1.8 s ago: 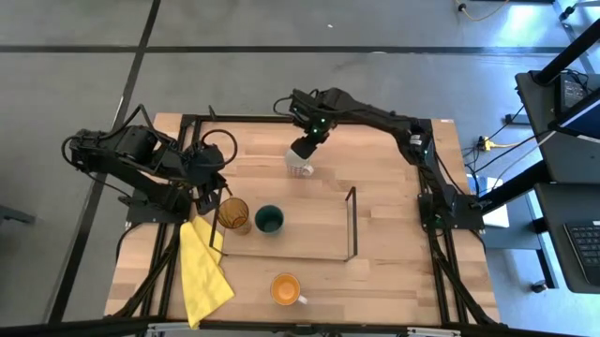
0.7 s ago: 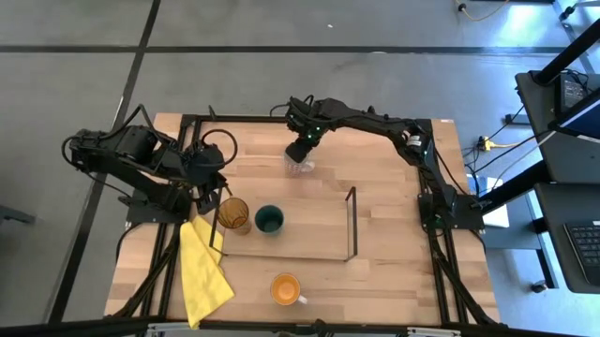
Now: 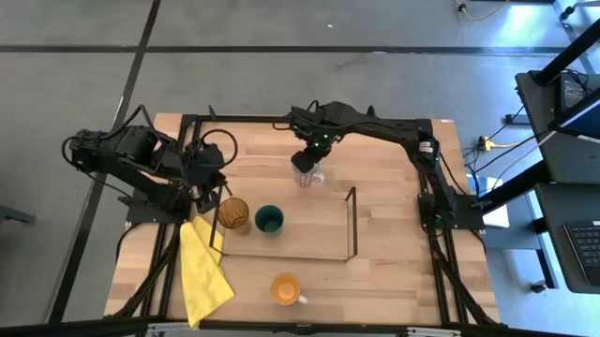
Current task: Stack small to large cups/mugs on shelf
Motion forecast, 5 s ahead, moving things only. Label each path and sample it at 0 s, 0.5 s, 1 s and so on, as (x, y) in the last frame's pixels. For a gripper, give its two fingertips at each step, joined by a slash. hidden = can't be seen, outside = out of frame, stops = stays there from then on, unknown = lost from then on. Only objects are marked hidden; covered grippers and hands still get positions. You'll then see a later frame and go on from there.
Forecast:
white patterned mug: (307, 173) (307, 196) (305, 218) (305, 231) (302, 230) (301, 228) (300, 227) stops
robot's right gripper: (312, 161)/(313, 161) (315, 184)/(316, 183) (317, 208)/(319, 207) (318, 221)/(320, 221) (316, 220)/(319, 220) (313, 215)/(315, 215) (311, 216)/(315, 216) (310, 217)/(315, 216) (312, 208)/(317, 206) (314, 205)/(314, 205) (301, 199)/(301, 199)

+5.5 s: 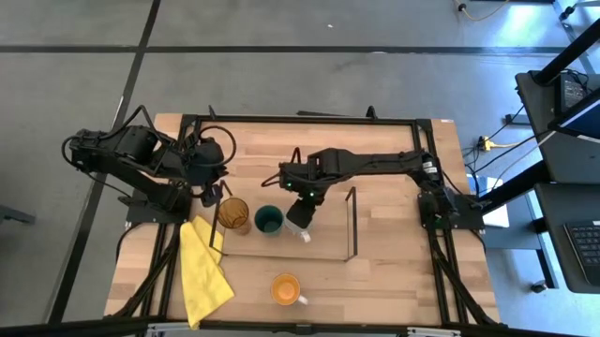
robot's right gripper: (302, 213)/(306, 207) (301, 208)/(305, 201) (301, 210)/(304, 203) (302, 207)/(303, 205) (304, 217)/(305, 216) (304, 212)/(305, 211) (309, 213)/(310, 211) stops

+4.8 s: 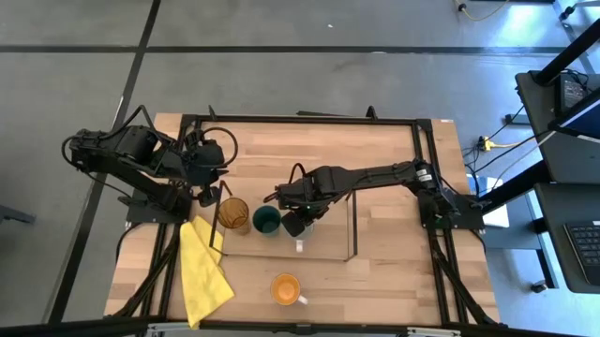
robot's right gripper: (306, 221)/(311, 217) (296, 208)/(303, 203) (306, 228)/(307, 228) (307, 245)/(307, 245) (304, 248)/(304, 248) (303, 245)/(303, 245) stops

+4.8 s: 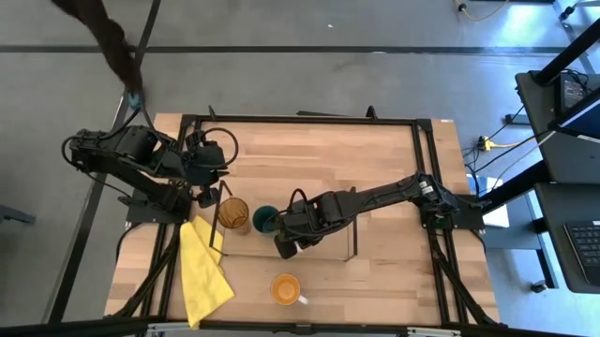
robot's left gripper: (228, 169)/(229, 173) (228, 169)/(229, 173) (228, 169)/(229, 173) (228, 169)/(229, 173) (229, 169)/(230, 173) (231, 172)/(232, 176) (233, 179)/(234, 182) stops
robot's right gripper: (301, 242)/(301, 242) (300, 242)/(300, 242) (300, 240)/(300, 240) (298, 238)/(300, 238) (295, 239)/(299, 236) (303, 272)/(314, 266) (299, 279)/(310, 273) (298, 284)/(309, 279) (300, 288)/(306, 284) (293, 285)/(299, 280) (293, 285)/(298, 281)

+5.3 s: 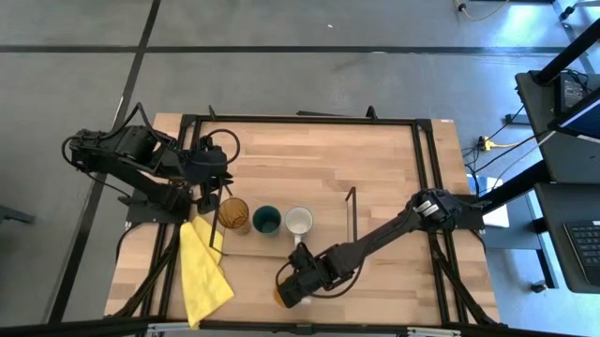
white mug with orange interior: (290, 291) (291, 290) (302, 285) hidden hidden hidden hidden hidden hidden (308, 246) (321, 237)
robot's left gripper: (233, 178)/(233, 182) (233, 178)/(233, 182) (233, 178)/(233, 182) (235, 181)/(236, 184) (245, 207)/(244, 211) (247, 209)/(246, 212) (249, 218)/(247, 222) (253, 224)/(251, 228) stops
robot's right gripper: (296, 285)/(298, 283) (297, 282)/(298, 282) (319, 275)/(320, 274) (328, 260)/(329, 260) (333, 258)/(334, 258) (328, 248)/(329, 248) (330, 252)/(331, 252) (333, 259)/(334, 259) (330, 260)/(331, 260) (326, 251)/(327, 250) (335, 236)/(336, 235)

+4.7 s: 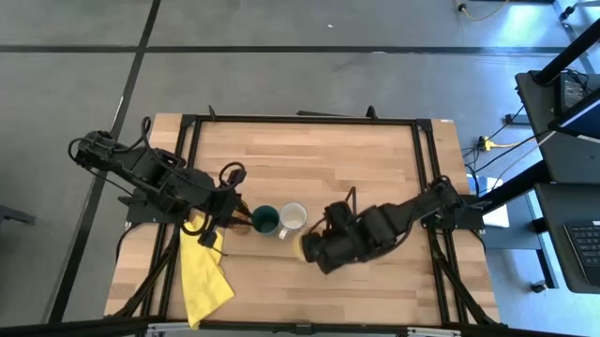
white mug with orange interior: (308, 246) (329, 231) (331, 223) (329, 222) (325, 223) stops
robot's right gripper: (326, 240)/(327, 239) (340, 226)/(341, 225) (346, 219)/(347, 218) (342, 215)/(343, 214) (339, 217)/(340, 217) (339, 218)/(341, 218) (339, 219)/(341, 219) (339, 218)/(343, 217) (336, 222)/(341, 221) (337, 211)/(341, 211) (323, 199)/(329, 198)

